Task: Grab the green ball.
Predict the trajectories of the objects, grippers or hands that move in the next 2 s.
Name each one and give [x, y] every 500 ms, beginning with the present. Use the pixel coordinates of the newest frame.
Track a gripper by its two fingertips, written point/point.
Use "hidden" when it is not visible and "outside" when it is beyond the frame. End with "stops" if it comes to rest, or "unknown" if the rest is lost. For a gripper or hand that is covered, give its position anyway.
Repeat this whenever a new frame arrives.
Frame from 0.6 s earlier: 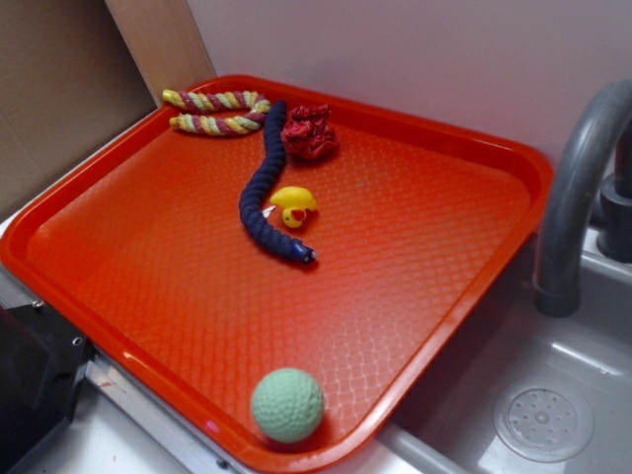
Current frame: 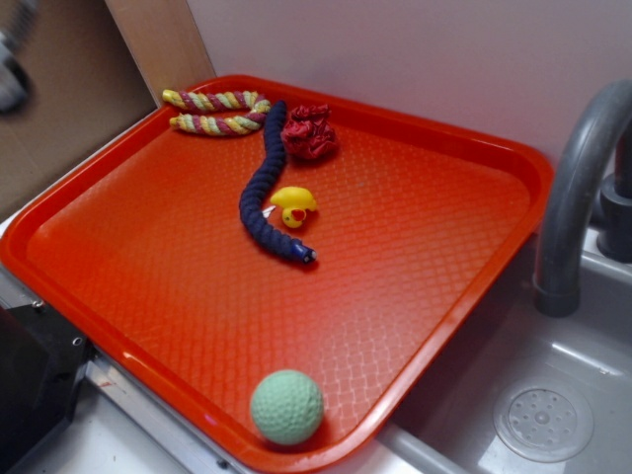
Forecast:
green ball: [286, 407] [286, 407] [288, 405] [289, 390] [285, 355]
robot's right gripper: outside/[24, 105] [251, 245]/[244, 309] [271, 375]/[222, 453] [286, 366]/[264, 416] [262, 271]/[254, 302]

